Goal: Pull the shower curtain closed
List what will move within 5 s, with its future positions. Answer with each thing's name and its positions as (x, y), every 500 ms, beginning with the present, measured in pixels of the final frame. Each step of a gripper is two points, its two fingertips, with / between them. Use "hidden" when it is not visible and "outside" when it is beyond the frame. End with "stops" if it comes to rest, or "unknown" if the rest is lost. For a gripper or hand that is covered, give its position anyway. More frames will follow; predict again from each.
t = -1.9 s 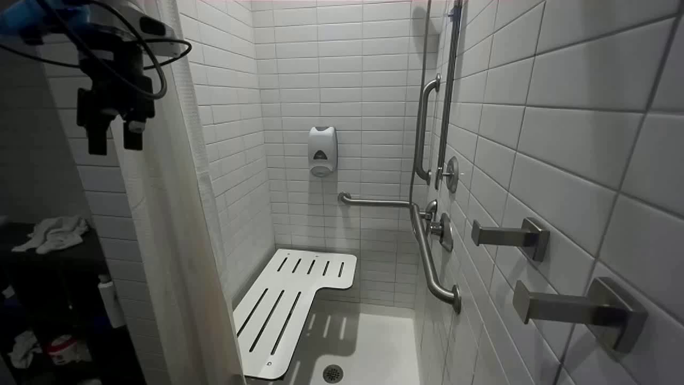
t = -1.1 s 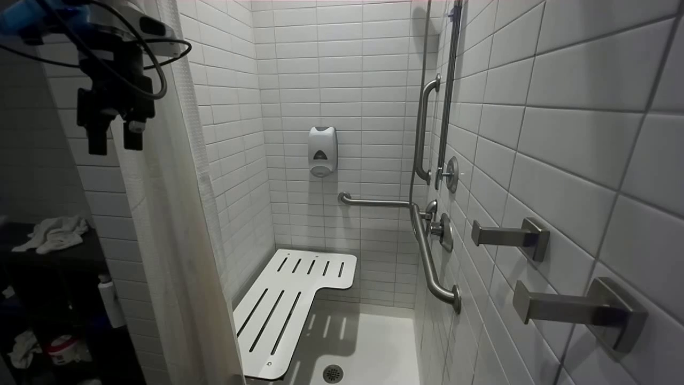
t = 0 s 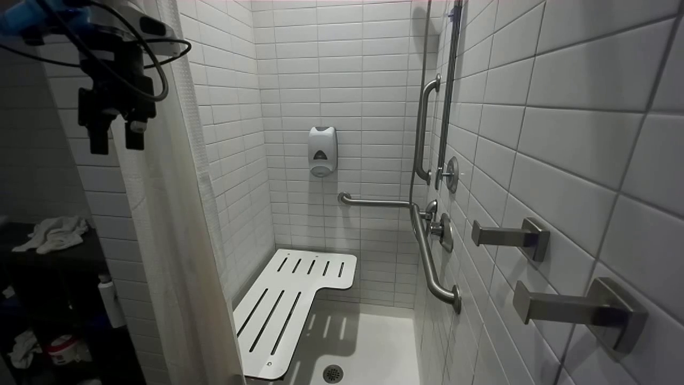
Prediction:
gripper: (135, 153)/(102, 157) (151, 146)/(121, 144) (178, 133)/(150, 127) (189, 128)/(162, 123) (189, 127)/(162, 123) (194, 128)/(167, 122) (193, 125)/(166, 111) (206, 121)/(183, 103) (193, 104)/(186, 87) (196, 92)/(198, 76) (194, 93)/(198, 79)

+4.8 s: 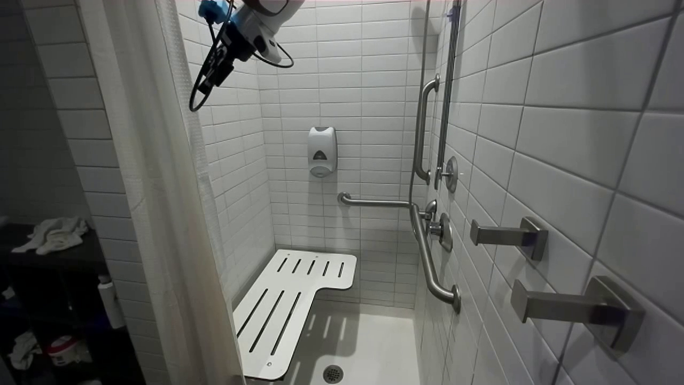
white shower curtain: (168, 192) (168, 192) (168, 192) (168, 192) (164, 192) (165, 192) (166, 192) (169, 192) (181, 189) (192, 185) (207, 185)
gripper: (200, 93)/(204, 78) (190, 93)/(196, 80) (198, 103)/(210, 96) (189, 106)/(203, 103) (167, 101)/(178, 99) (169, 108)/(175, 107) (178, 110)/(178, 110) (192, 108)/(192, 108) (217, 101)/(217, 101) (242, 98)/(242, 98) (271, 86)/(272, 86)

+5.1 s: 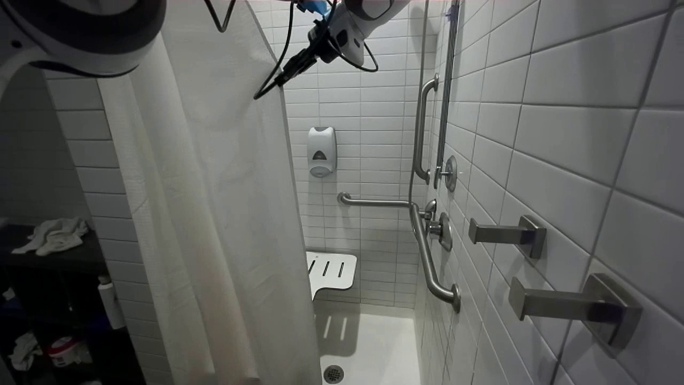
white shower curtain: (210, 185) (222, 186) (224, 185) (228, 185) (210, 184) (195, 184) stops
gripper: (275, 85)/(276, 85) (297, 83)/(297, 82) (308, 85)/(309, 85) (321, 87)/(321, 87) (317, 80)/(322, 77) (293, 70)/(297, 60) (258, 53)/(254, 46) (266, 47)/(255, 45) (289, 27)/(278, 27) (291, 8)/(282, 10) (285, 30)/(279, 34)

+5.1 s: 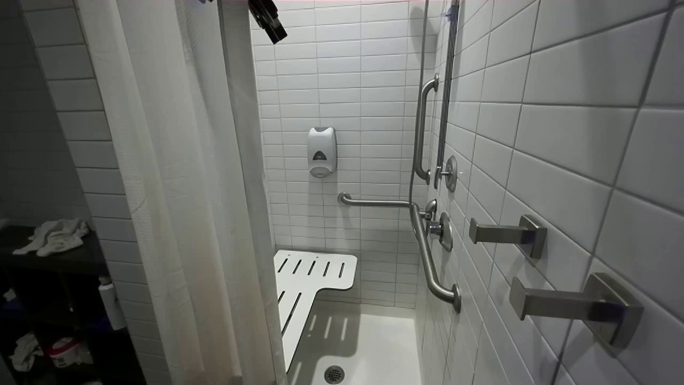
gripper: (284, 38)/(278, 42) (266, 52)/(262, 54) (256, 46)/(255, 49) (238, 62)/(238, 66) (224, 65)/(223, 72) (217, 75)/(214, 82) (227, 86)/(217, 87) (237, 92)/(224, 89) (245, 94)/(230, 87) (246, 98)/(236, 93) (243, 98)/(241, 97)

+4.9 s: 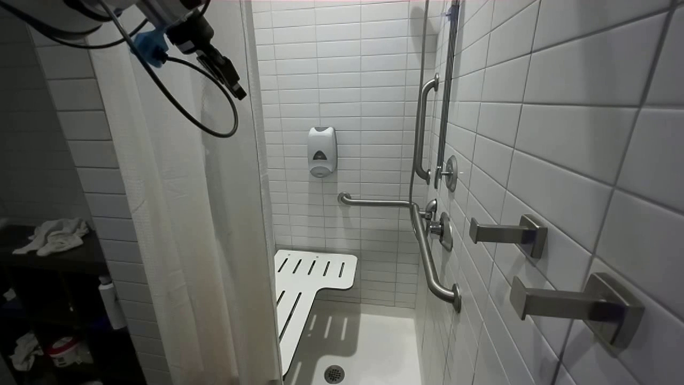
gripper: (244, 99)/(240, 97) (247, 99)/(241, 96) (257, 101)/(245, 94) (263, 109)/(253, 102) (261, 110)/(259, 108) (261, 109)/(260, 109) (261, 108)/(255, 103) (264, 89)/(249, 75) (267, 90)/(257, 80) (265, 87)/(264, 86) (287, 86)/(287, 86)

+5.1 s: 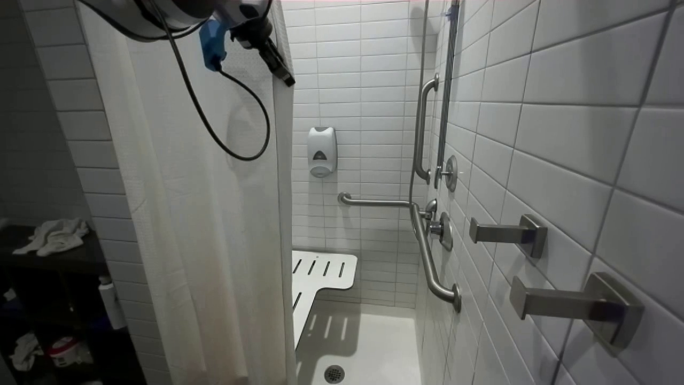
white shower curtain: (210, 182) (220, 182) (230, 181) (241, 181) (251, 181) (259, 181) (269, 181) (275, 181) (278, 181) (281, 181) (285, 180)
gripper: (292, 85)/(292, 85) (317, 85)/(317, 85) (335, 83)/(335, 83) (356, 83)/(356, 83) (376, 82)/(376, 82) (389, 82)/(389, 81) (403, 81)/(403, 81) (414, 81)/(414, 81) (423, 81)/(423, 81) (423, 90)/(425, 85) (420, 104)/(428, 85)

